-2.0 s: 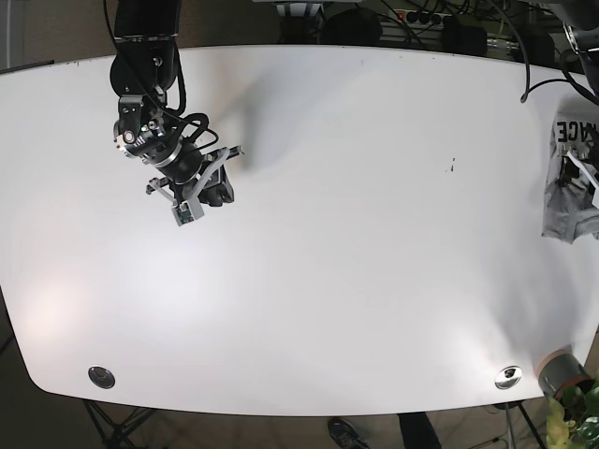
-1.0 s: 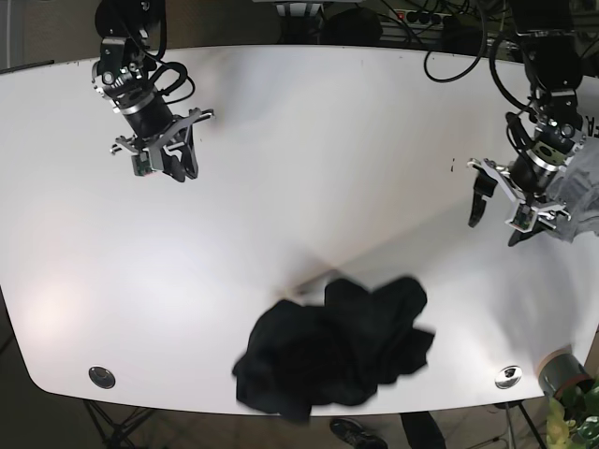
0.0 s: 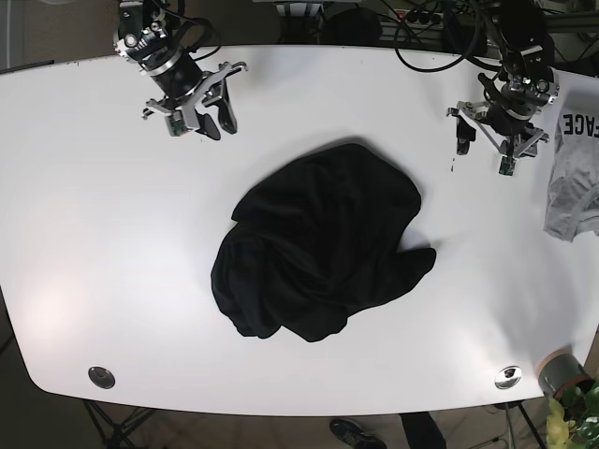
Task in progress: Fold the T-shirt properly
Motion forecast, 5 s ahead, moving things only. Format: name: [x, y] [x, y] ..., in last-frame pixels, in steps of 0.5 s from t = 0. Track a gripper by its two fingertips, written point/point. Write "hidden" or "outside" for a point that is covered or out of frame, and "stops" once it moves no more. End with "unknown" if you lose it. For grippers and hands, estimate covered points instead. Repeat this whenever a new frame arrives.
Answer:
black T-shirt: [318, 243] [318, 243] [318, 243] [318, 243] [318, 243] [318, 243] [319, 243] [318, 243] [312, 250] [301, 268] [260, 304]
grey T-shirt with black lettering: [577, 170] [577, 170] [577, 170] [577, 170] [577, 170] [577, 170] [577, 170] [581, 184] [591, 243] [595, 295] hidden
robot's left gripper: [497, 160]/[463, 151] [499, 150]/[466, 143] [515, 146]/[482, 141] [522, 152]/[487, 146] [511, 152]/[477, 145] [502, 153]/[468, 145] [503, 153]/[468, 145] [503, 153]/[468, 145] [503, 153]/[469, 146] [499, 158]/[464, 149] [463, 182]/[428, 164]
robot's right gripper: [234, 135]/[220, 141] [274, 157]/[248, 172] [343, 178]/[324, 200] [400, 189]/[384, 210] [408, 174]/[384, 208] [405, 188]/[380, 221] [410, 177]/[386, 211] [404, 181]/[389, 203] [369, 200]/[367, 203] [322, 287]/[319, 289] [219, 390]/[214, 392]

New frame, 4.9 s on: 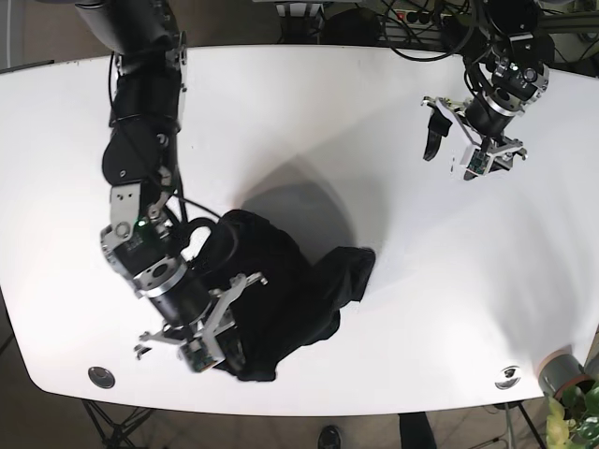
black T-shirt: [273, 295] [205, 344] [195, 359] [192, 354] [193, 354] [194, 353] [193, 352] [190, 353] [209, 359] [260, 380] [323, 410]
robot's left gripper: [468, 176]/[433, 158] [429, 209]/[394, 189] [374, 270]/[337, 254] [302, 269]/[272, 246] [259, 281]/[235, 254] [293, 305]/[254, 273] [300, 299]/[268, 277] [277, 299]/[276, 298] [323, 336]/[321, 335] [439, 424]/[437, 424] outside
robot's right gripper: [247, 363]/[242, 366] outside outside outside outside outside outside outside outside outside outside

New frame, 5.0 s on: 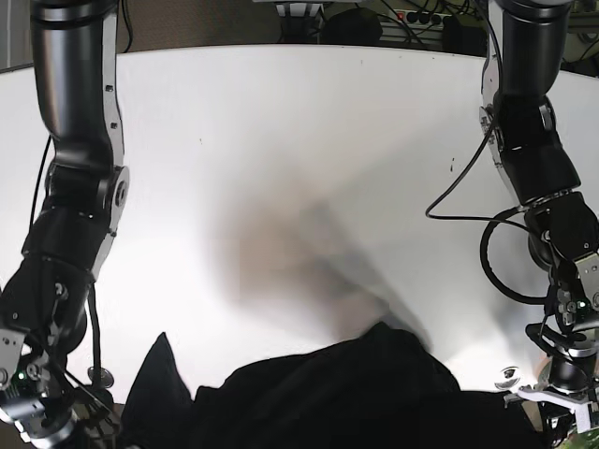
black T-shirt: [323, 410] [370, 347] [406, 302] [413, 297] [416, 294] [416, 294] [416, 293] [415, 292] [411, 290] [394, 282] [367, 270]
robot's left gripper: outside [551, 356]/[550, 356] [529, 238]/[528, 238] [560, 204]/[558, 204] [566, 196]/[564, 196] [566, 197]/[565, 197] [565, 197]/[564, 197] [552, 196]/[550, 196] [553, 203]/[552, 203] [521, 191]/[520, 191] [471, 158]/[470, 158]
robot's right gripper: outside [134, 378]/[131, 378] [177, 271]/[171, 272] [275, 254]/[238, 262] [322, 259]/[288, 262] [335, 267]/[303, 267] [348, 271]/[314, 272] [330, 267]/[326, 267] [344, 277]/[342, 277] [261, 265]/[258, 266] [168, 223]/[166, 223]

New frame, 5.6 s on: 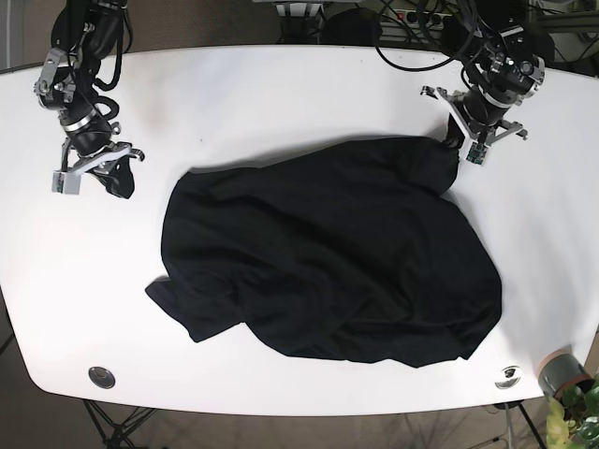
black T-shirt: [335, 255] [335, 255] [335, 255] [330, 256] [298, 251] [274, 242] [274, 238] [274, 236] [274, 235] [275, 234] [281, 236]
robot's left gripper: [452, 149]/[451, 148] [453, 149]/[452, 149] [453, 150]/[452, 149] [454, 153]/[453, 152] [427, 169]/[426, 169] [446, 185]/[415, 165] [500, 260]/[463, 250] [513, 279]/[483, 280] [469, 272]/[443, 277] [435, 281]/[415, 286] [442, 263]/[441, 263]
robot's right gripper: [128, 197]/[125, 196] [180, 200]/[155, 190] [220, 212]/[194, 204] [211, 218]/[210, 218] [148, 206]/[146, 205] [138, 187]/[136, 186] [144, 187]/[142, 187] [143, 187]/[142, 187] [143, 192]/[141, 191] [143, 192]/[141, 192] [120, 211]/[119, 210]

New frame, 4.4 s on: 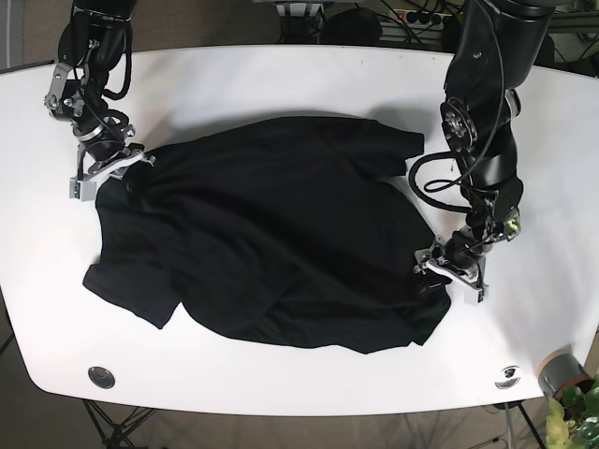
black T-shirt: [273, 234] [280, 236] [287, 237] [292, 254] [294, 357] [302, 380] [314, 350] [323, 287] [331, 224] [336, 191] [337, 180]
robot's left gripper: [441, 280]/[416, 287] [428, 272]/[427, 272] [473, 246]/[472, 246] [481, 312]/[480, 312] outside outside [537, 408]/[536, 408] [493, 239]/[492, 239] [509, 162]/[508, 162] [535, 135]/[531, 135] [546, 149]/[517, 141]
robot's right gripper: [143, 192]/[141, 191] [135, 204]/[134, 203] [114, 229]/[112, 229] [104, 283]/[102, 282] [81, 418]/[79, 417] outside [92, 383]/[90, 383] [106, 243]/[105, 242] [115, 185]/[114, 185] [135, 161]/[133, 160] [135, 159]/[133, 158]

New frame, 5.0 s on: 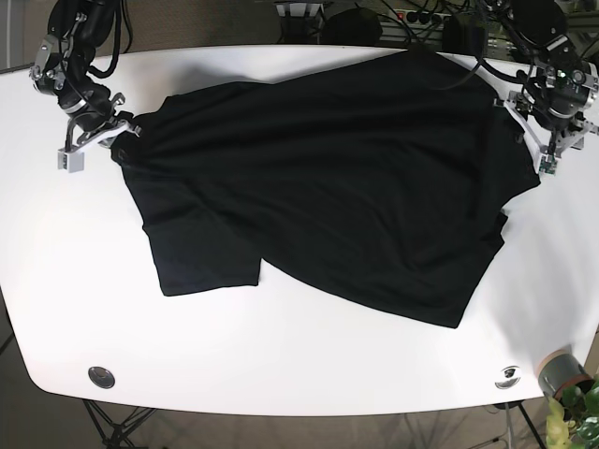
black T-shirt: [337, 180] [337, 180] [337, 180] [337, 181] [337, 181] [336, 181] [335, 196] [333, 234] [327, 288] [307, 382] [323, 367]
robot's left gripper: [546, 149]/[517, 141] [564, 207]/[533, 202] [536, 288]/[509, 287] [505, 292]/[482, 297] [484, 274]/[459, 277] [442, 276]/[431, 276] [452, 275]/[451, 275] [476, 332]/[474, 332] [510, 415]/[508, 415] outside [555, 396]/[553, 396]
robot's right gripper: [135, 159]/[133, 158] [139, 159]/[138, 158] [138, 170]/[136, 170] [137, 176]/[136, 176] [137, 176]/[136, 175] [137, 179]/[136, 178] [136, 180]/[134, 180] [109, 226]/[108, 226] [92, 339]/[90, 338] outside [73, 357]/[71, 357]

